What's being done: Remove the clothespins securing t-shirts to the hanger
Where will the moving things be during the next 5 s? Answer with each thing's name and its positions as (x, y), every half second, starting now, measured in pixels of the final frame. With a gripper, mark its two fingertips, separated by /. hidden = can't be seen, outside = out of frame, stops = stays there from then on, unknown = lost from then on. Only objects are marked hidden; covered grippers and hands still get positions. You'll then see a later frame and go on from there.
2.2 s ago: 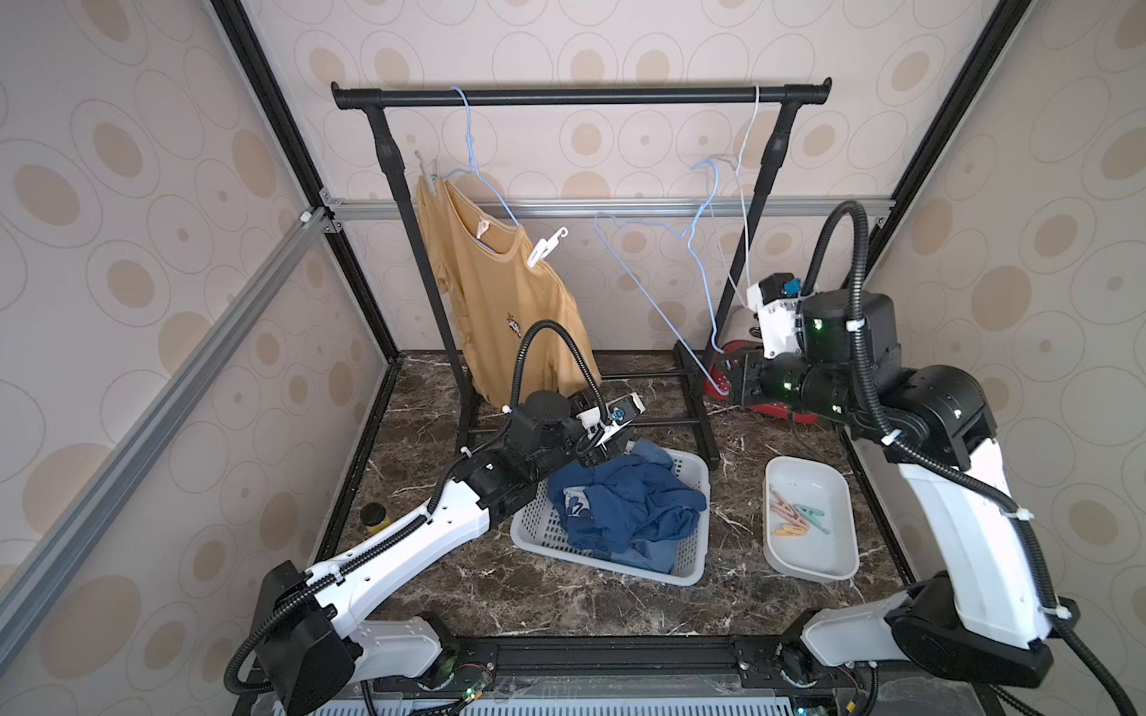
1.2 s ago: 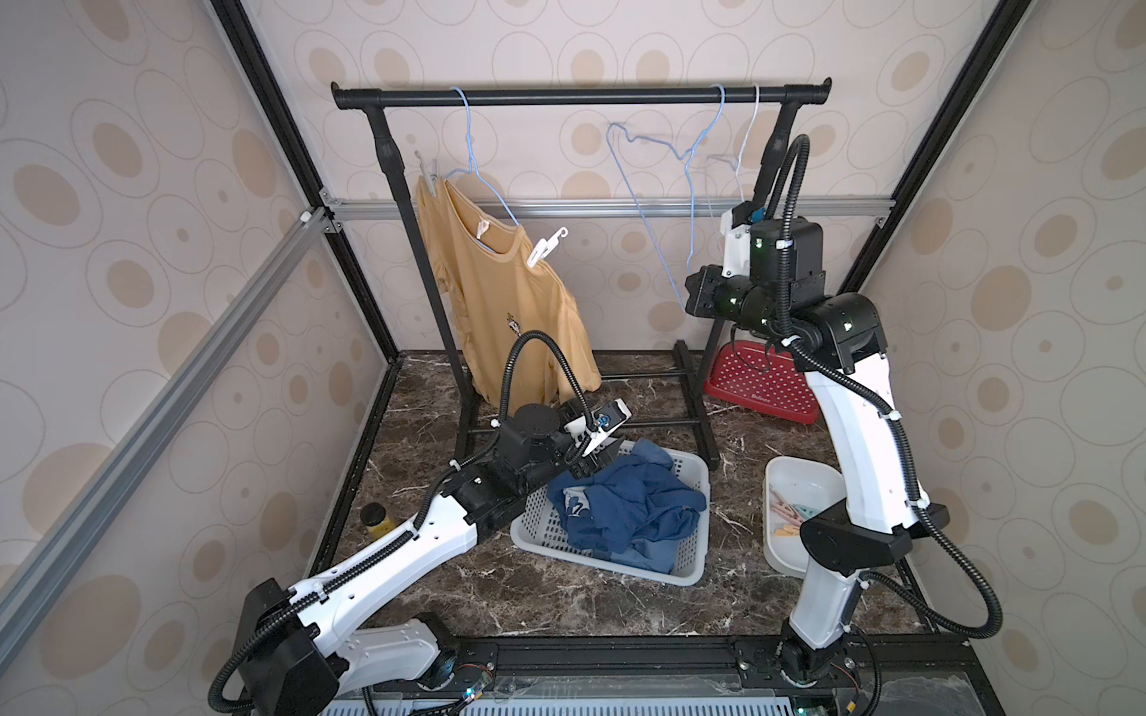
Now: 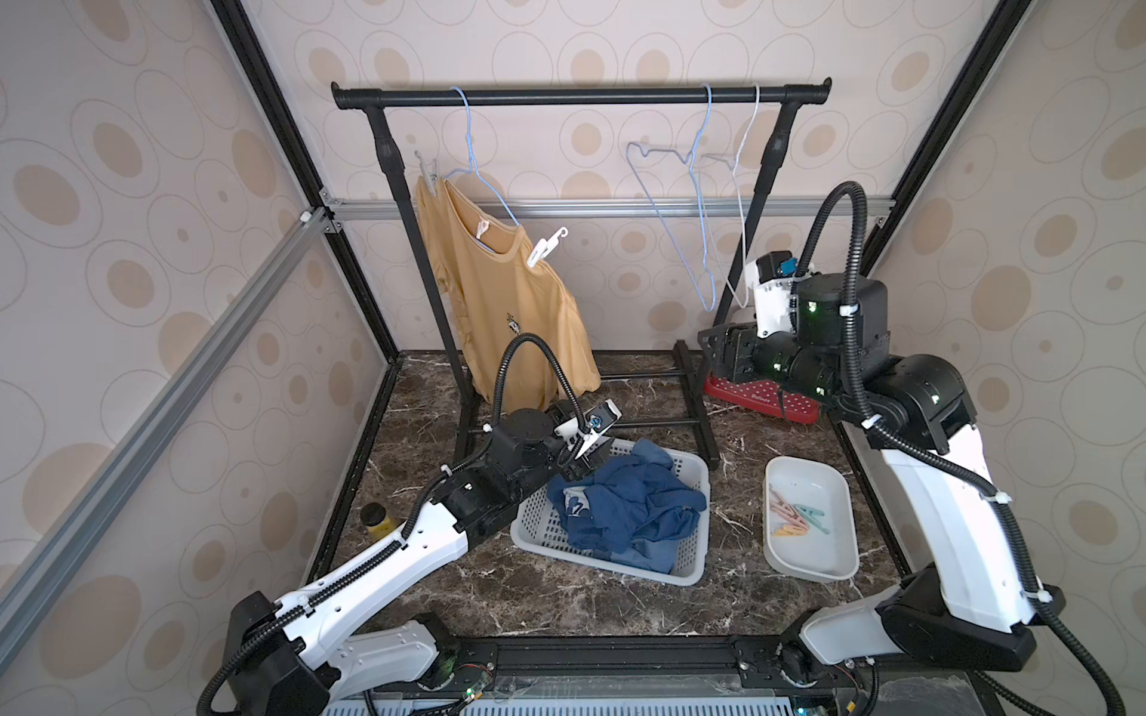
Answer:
light blue wire hanger: (680, 193) (704, 198) (686, 194) stops
light blue wire hanger: (480, 192) (480, 192) (480, 192) (481, 192) (487, 186) (511, 158) (569, 165) (618, 183) (671, 193) (715, 204) (682, 153)
tan t-shirt: (505, 301) (505, 301) (505, 301) (506, 301) (510, 298) (528, 282) (589, 296) (634, 316) (676, 335) (712, 354) (678, 320)
white clothespin: (546, 247) (546, 247) (546, 247) (549, 245) (556, 239) (579, 214) (645, 222) (717, 242) (790, 267) (848, 293) (819, 244)
grey clothespin: (428, 172) (428, 172) (428, 172) (427, 173) (431, 168) (454, 140) (507, 153) (539, 180) (574, 187) (607, 194) (567, 158)
left gripper: (602, 449)/(611, 460) (576, 454)/(588, 465) (548, 445)/(561, 455) (534, 440)/(547, 451) (526, 439)/(538, 450) (523, 442)/(536, 452) (523, 442)/(535, 453) (525, 444)/(538, 455) (529, 443)/(542, 454) stops
right gripper: (698, 335)/(705, 354) (589, 347)/(601, 363) (566, 296)/(577, 314) (558, 277)/(567, 291) (554, 266)/(561, 276) (576, 243)/(581, 249) (640, 252)/(644, 259) (710, 277)/(713, 284) (780, 306)/(782, 314) (834, 334)/(836, 343) (808, 288)/(809, 297)

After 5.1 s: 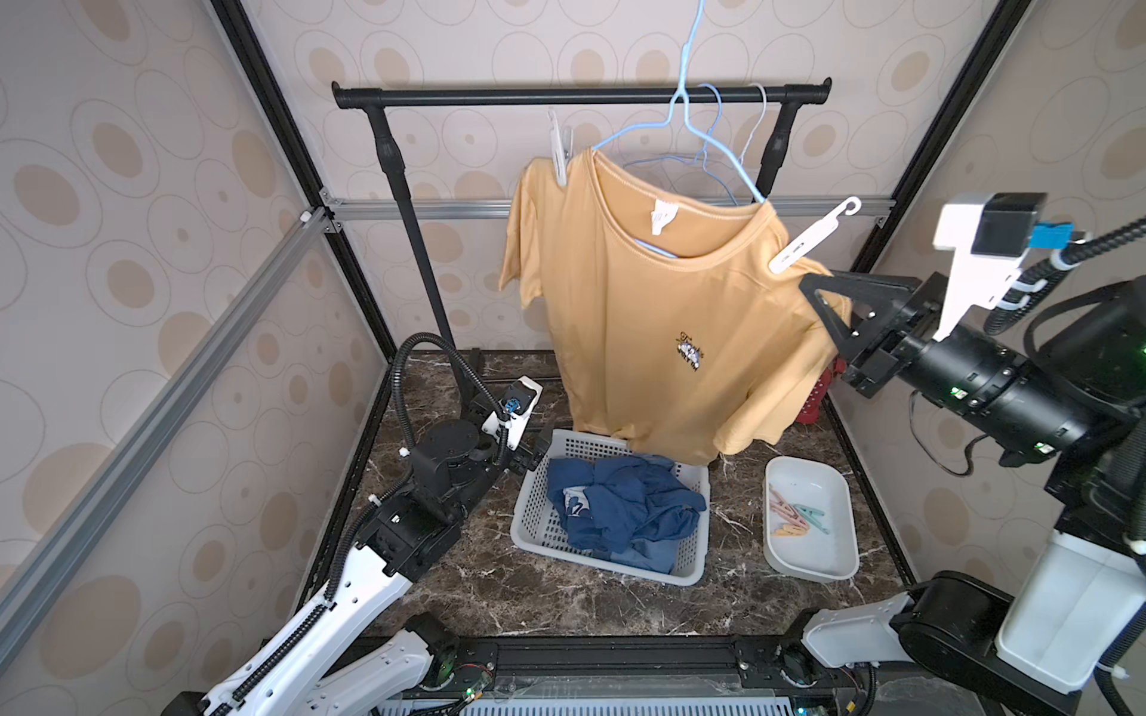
light blue wire hanger: (675, 143) (683, 191) (674, 253) (606, 353) (588, 379) (589, 386) (590, 393) (588, 400) (585, 406) (586, 416) (587, 426)
tan t-shirt: (671, 313) (683, 351) (682, 393) (632, 447) (617, 466) (616, 471) (614, 475) (615, 478) (616, 482) (619, 488) (623, 494)
white clothespin: (813, 234) (817, 272) (796, 319) (693, 390) (665, 411) (666, 418) (667, 425) (665, 429) (663, 433) (657, 453) (651, 473)
grey clothespin: (559, 150) (574, 191) (576, 248) (537, 344) hidden hidden hidden hidden (528, 410) hidden hidden
left gripper: (534, 437)/(546, 447) (531, 435)/(543, 446) (529, 427)/(543, 437) (536, 401)/(552, 404) (549, 384)/(563, 385) (562, 364)/(574, 368) (573, 349)/(583, 356) (570, 356)/(577, 362) (568, 363)/(571, 369) (574, 378)/(577, 384) (580, 394)/(584, 399)
right gripper: (802, 279)/(804, 288) (807, 314)/(809, 322) (789, 355)/(791, 362) (693, 415)/(695, 420) (667, 435)/(668, 440) (668, 443)/(670, 448) (668, 450)/(671, 456) (662, 456)/(667, 464) (655, 462)/(663, 473) (650, 471)/(657, 481) (644, 481)/(651, 490)

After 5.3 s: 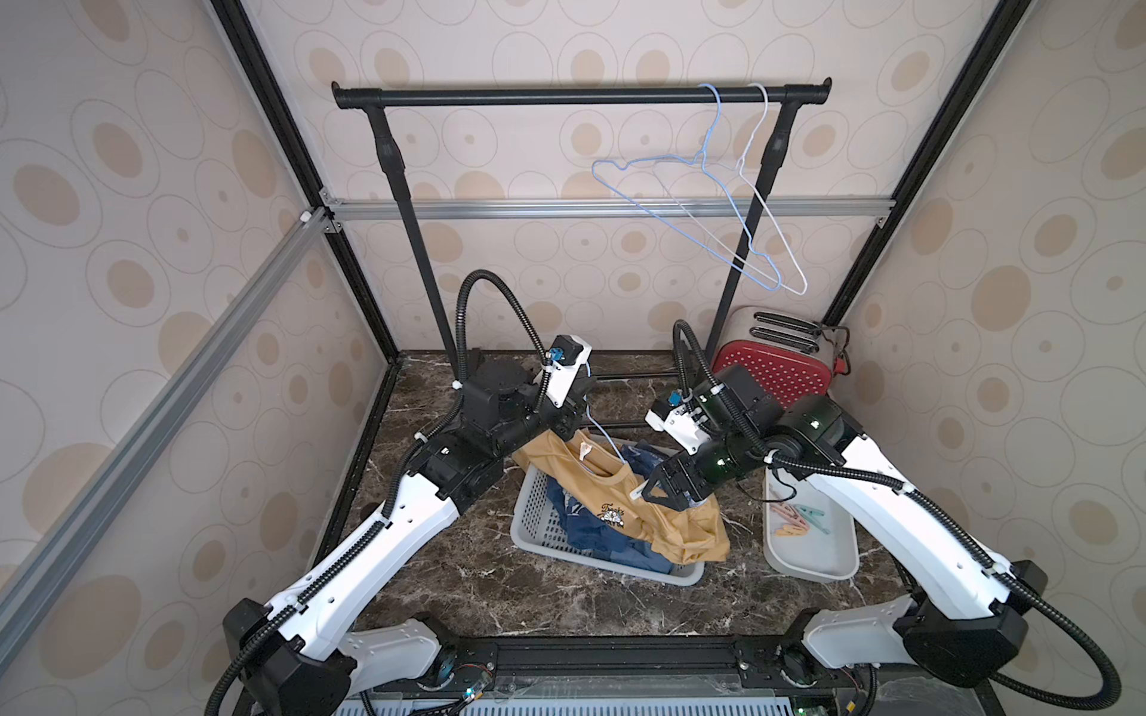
light blue wire hanger: (587, 431) (587, 432) (587, 433) (589, 435) (589, 436) (587, 439) (587, 440) (588, 440) (592, 437) (609, 430) (623, 417)
white clothespin: (648, 485) (648, 485) (648, 485) (661, 476) (738, 476) hidden (793, 500) (791, 505) hidden hidden (790, 510)
left gripper: (584, 403)/(587, 408) (584, 404)/(587, 409) (584, 405)/(587, 410) (584, 408)/(587, 413) (583, 409)/(587, 415) (580, 414)/(584, 419) (582, 415)/(585, 421) (583, 415)/(586, 420) (587, 410)/(591, 416) (608, 405)/(612, 410) (625, 392)/(628, 397)
right gripper: (641, 487)/(648, 496) (641, 485)/(647, 493) (641, 483)/(646, 490) (654, 474)/(659, 482) (741, 483)/(748, 488) (782, 498)/(791, 499) (786, 498)/(797, 498) (776, 501)/(796, 502) (752, 497)/(766, 509) (698, 474)/(707, 490) (634, 419)/(641, 437)

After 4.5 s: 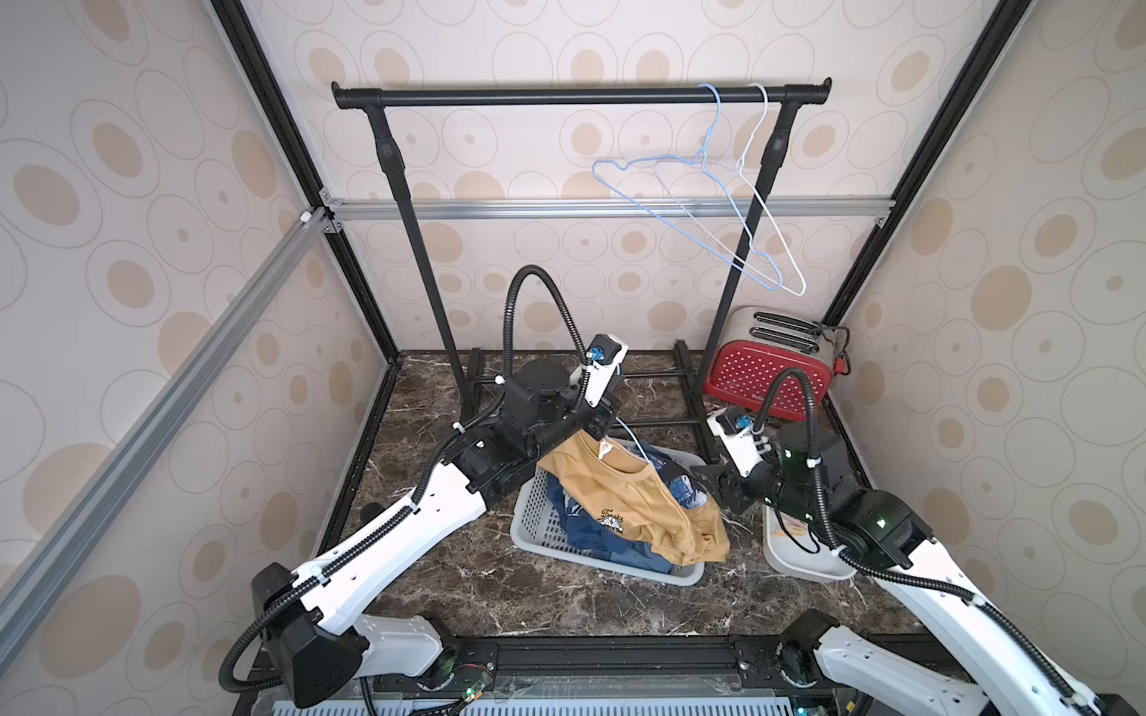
light blue wire hanger: (611, 430) (623, 417) (621, 415) (619, 415) (637, 421) (661, 444) (666, 453) stops
tan t-shirt: (636, 496) (641, 490) (639, 490) (638, 490) (650, 485) (677, 491) stops
left gripper: (611, 405)/(614, 410) (625, 392)/(628, 397) (621, 390)/(625, 396) (608, 389)/(621, 403) (576, 419)/(593, 425) (567, 473)/(576, 487) (574, 481)/(582, 495) (569, 471)/(577, 485) (567, 466)/(574, 478) stops
right gripper: (693, 471)/(702, 487) (632, 418)/(639, 436) (607, 401)/(612, 418) (610, 402)/(613, 409) (624, 405)/(627, 412) (640, 434)/(642, 441) (641, 446)/(643, 453) stops

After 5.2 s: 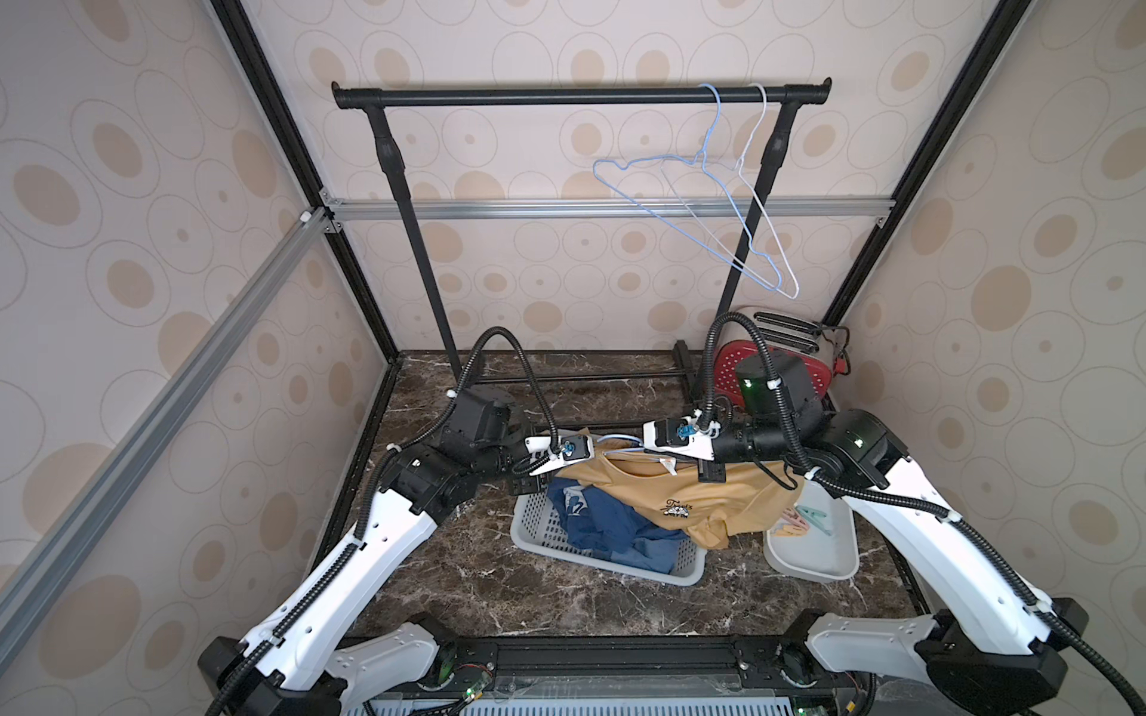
light blue wire hanger: (663, 453) (634, 426) (625, 446) (621, 461) stops
tan t-shirt: (680, 492) (652, 485) (641, 495) (632, 503) stops
grey clothespin: hidden hidden hidden (571, 439) (584, 436) (588, 436) (587, 437) (588, 435) (604, 431) (627, 428) hidden
left gripper: (562, 467)/(568, 474) (541, 474)/(546, 482) (555, 453)/(561, 459) (569, 438)/(575, 443) (582, 433)/(586, 439) (587, 432)/(589, 439) (587, 433)/(589, 440) (586, 430)/(589, 444) (587, 426)/(595, 448) (599, 436)/(609, 452) (613, 454)/(622, 466)
right gripper: (638, 446)/(639, 453) (609, 417)/(611, 424) (600, 437)/(603, 444) (603, 458)/(609, 467) (629, 478)/(638, 492) (620, 464)/(625, 481) (592, 440)/(594, 454) (585, 439)/(587, 447) (601, 437)/(602, 444) (665, 452)/(667, 459) (769, 495)/(774, 500)

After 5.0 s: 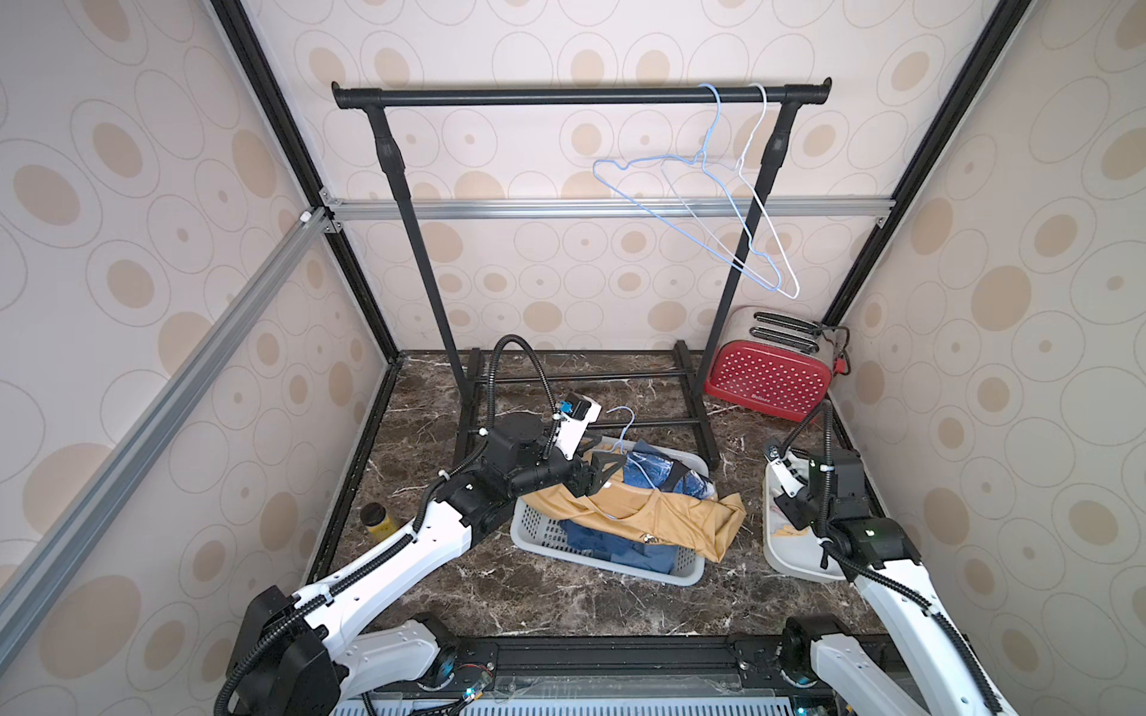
light blue wire hanger: (621, 462) (621, 462) (621, 462) (621, 462) (621, 462) (620, 461) (619, 459) (618, 458) (616, 454) (623, 447) (632, 440)
left gripper: (614, 455)/(623, 467) (614, 455)/(623, 467) (613, 454)/(622, 466) (609, 451)/(618, 461) (580, 446)/(589, 457) (571, 450)/(579, 460) (562, 453)/(569, 464) (553, 457)/(560, 467) (552, 460)/(557, 467) (546, 463)/(552, 469) (543, 465)/(548, 471)
right gripper: (775, 498)/(781, 503) (782, 529)/(789, 536) (778, 518)/(789, 531) (775, 474)/(787, 492) (692, 475)/(703, 491) (657, 460)/(666, 474) (622, 444)/(629, 458) (591, 430)/(596, 442) (597, 435)/(601, 443) (604, 437)/(608, 444) (618, 431)/(621, 439)

